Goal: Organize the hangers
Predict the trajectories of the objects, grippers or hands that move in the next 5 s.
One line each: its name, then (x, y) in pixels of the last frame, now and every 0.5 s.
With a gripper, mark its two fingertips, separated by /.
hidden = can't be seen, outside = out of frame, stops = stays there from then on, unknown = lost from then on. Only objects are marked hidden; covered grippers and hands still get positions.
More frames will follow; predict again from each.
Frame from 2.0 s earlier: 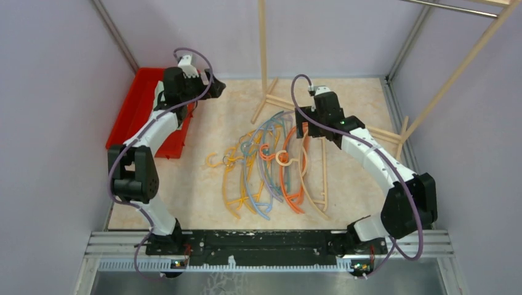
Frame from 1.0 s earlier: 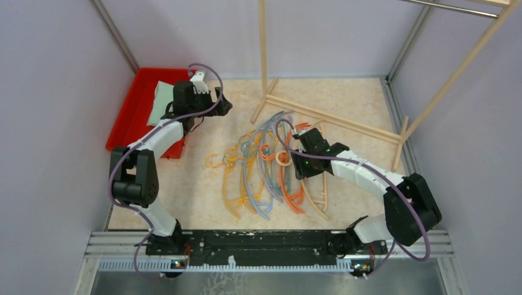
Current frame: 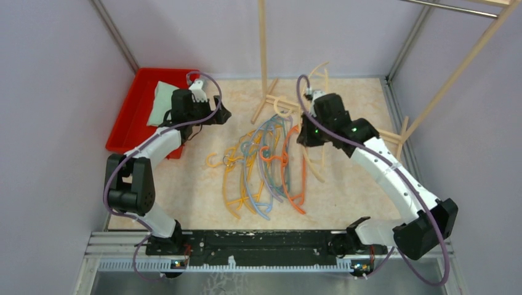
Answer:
light wooden hanger: (312, 121) (338, 45) (351, 25) (364, 26) (396, 38) (415, 43) (391, 51) (405, 57) (399, 58) (394, 54) (399, 56)
robot's left gripper: (212, 113)/(231, 114) (211, 113)/(230, 114) (210, 115)/(229, 116) (209, 115)/(228, 116) (209, 115)/(228, 116) (210, 116)/(229, 117) (211, 114)/(230, 115) (214, 115)/(232, 116) (214, 115)/(232, 116) (213, 122)/(231, 123) (213, 131)/(231, 131)
robot's right gripper: (300, 139)/(301, 139) (317, 61)/(318, 62) (331, 32)/(331, 32) (343, 34)/(343, 35) (367, 48)/(367, 49) (377, 57)/(384, 63) (379, 59)/(400, 73) (407, 51)/(431, 59) (288, 92)/(300, 89) (281, 173)/(291, 169) (281, 189)/(290, 186)

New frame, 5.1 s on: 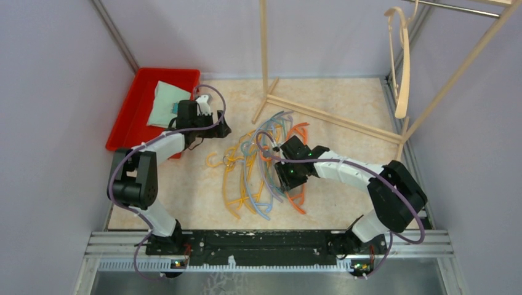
light wooden hanger: (400, 57) (399, 56) (396, 55) (400, 59) (395, 52) (400, 55) (399, 49) (403, 53) (406, 48) (411, 52) (398, 55)
orange plastic hanger: (292, 167) (286, 151) (292, 143) (320, 65) (323, 31) (343, 26) (354, 32) (346, 41) (362, 35) (352, 45) (350, 45)
robot's right gripper: (282, 190)/(289, 187) (285, 174)/(286, 174) (286, 164)/(286, 164) (303, 87)/(303, 87) (305, 51)/(305, 51) (326, 44)/(326, 44) (335, 54)/(337, 55) (336, 62)/(357, 70) (309, 60)/(331, 56) (273, 168)/(283, 162) (277, 181)/(287, 175)

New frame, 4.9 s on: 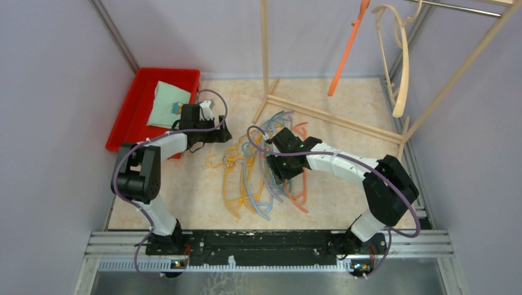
light wooden hanger: (398, 55) (394, 54) (389, 45) (397, 44) (390, 46) (393, 50) (397, 57) (401, 57) (408, 54) (412, 51) (413, 52)
orange plastic hanger: (349, 46) (355, 39) (348, 32) (345, 38) (352, 39) (354, 39) (352, 41) (350, 42) (350, 41) (358, 37) (394, 41)
orange plastic hanger: (293, 166) (293, 166) (288, 156) (266, 109) (255, 77) (256, 71) (279, 79) (315, 40) (316, 27) (329, 22) (362, 32)
robot's right gripper: (277, 182)/(287, 177) (279, 181)/(288, 177) (285, 174)/(286, 174) (258, 127)/(258, 126) (245, 92)/(245, 92) (254, 84)/(255, 83) (275, 97)/(276, 97) (304, 50)/(304, 50) (301, 34)/(301, 35) (316, 28)/(317, 29) (347, 41)/(347, 41)

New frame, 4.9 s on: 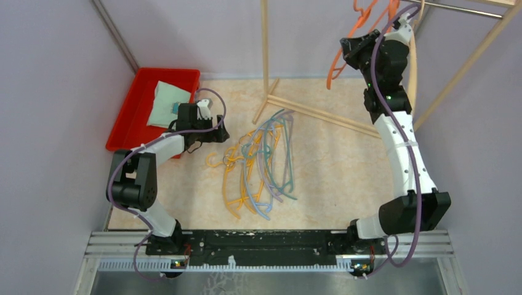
light wooden hanger: (412, 53) (420, 49) (424, 47) (427, 49) (431, 51) (421, 57) (411, 59) (404, 51) (404, 40) (405, 47) (404, 46)
orange plastic hanger: (393, 39) (404, 53) (407, 48) (411, 45) (419, 51) (414, 55) (407, 55) (402, 48) (400, 37) (404, 46) (404, 42)
orange plastic hanger: (359, 31) (382, 42) (379, 41) (386, 35) (390, 42) (375, 49) (374, 49) (377, 47) (374, 37) (379, 47) (377, 39)
teal plastic hanger: (277, 156) (277, 156) (277, 156) (277, 156) (277, 156) (277, 156) (277, 156) (276, 153) (271, 109) (269, 45) (295, 23)
robot's right gripper: (344, 40)/(344, 40) (368, 49)/(368, 49) (367, 52)/(375, 60) (372, 46)/(388, 55) (290, 64)/(302, 64) (261, 163)/(268, 160) (269, 177)/(275, 174) (272, 180)/(273, 180) (262, 141)/(262, 141) (242, 74)/(243, 74) (272, 42)/(273, 42)

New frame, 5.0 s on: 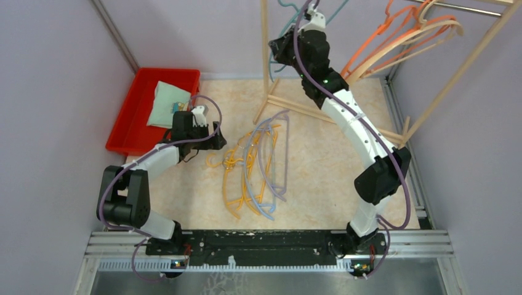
light wooden hanger: (404, 46) (400, 49) (404, 54) (411, 52) (416, 46) (423, 50) (432, 59) (428, 59) (421, 60) (407, 59) (405, 54)
orange plastic hanger: (404, 42) (396, 47) (401, 48) (405, 49) (407, 47) (414, 44) (419, 51) (417, 53) (412, 56) (403, 55) (400, 51)
orange plastic hanger: (377, 39) (374, 42) (382, 42) (392, 42) (400, 42) (406, 42) (408, 45) (408, 48) (405, 51) (396, 51) (395, 49)
teal plastic hanger: (295, 23) (317, 21) (338, 27) (358, 37) (369, 39) (367, 41) (363, 46) (363, 39) (370, 41) (365, 46) (361, 47)
robot's right gripper: (272, 42)/(272, 43) (286, 30)/(287, 30) (313, 34)/(313, 34) (324, 43)/(324, 44) (341, 48)/(342, 48) (339, 52)/(354, 65) (364, 46)/(387, 58) (351, 34)/(378, 35) (262, 121)/(278, 113) (255, 161)/(266, 154) (261, 180)/(270, 174)

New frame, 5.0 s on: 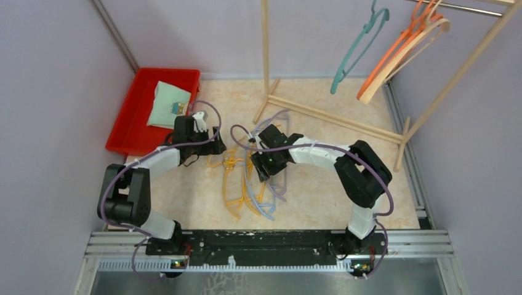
light wooden hanger: (405, 54) (412, 47) (408, 44) (408, 44) (408, 46) (409, 49) (410, 55) (411, 57) (418, 54) (425, 56) (420, 57)
orange plastic hanger: (400, 51) (408, 46) (405, 42) (405, 43) (405, 44) (405, 46) (405, 50) (406, 53) (412, 51) (418, 51) (412, 52)
orange plastic hanger: (395, 49) (396, 47) (393, 43) (395, 45) (395, 46) (397, 46) (398, 49) (397, 52) (404, 49) (408, 49) (403, 50)
teal plastic hanger: (360, 47) (359, 38) (357, 34) (359, 41) (363, 41) (365, 41) (369, 41) (364, 38) (367, 33) (368, 35) (367, 40)
lavender hanger with metal hook: (271, 155) (271, 155) (270, 145) (255, 102) (255, 80) (273, 70) (299, 62) (306, 33) (310, 23) stops
robot's right gripper: (261, 180)/(270, 174) (260, 184)/(267, 179) (267, 177)/(269, 176) (252, 123)/(252, 123) (251, 99)/(252, 99) (270, 84)/(270, 84) (293, 84)/(293, 84) (285, 54)/(286, 54) (289, 41)/(289, 41) stops

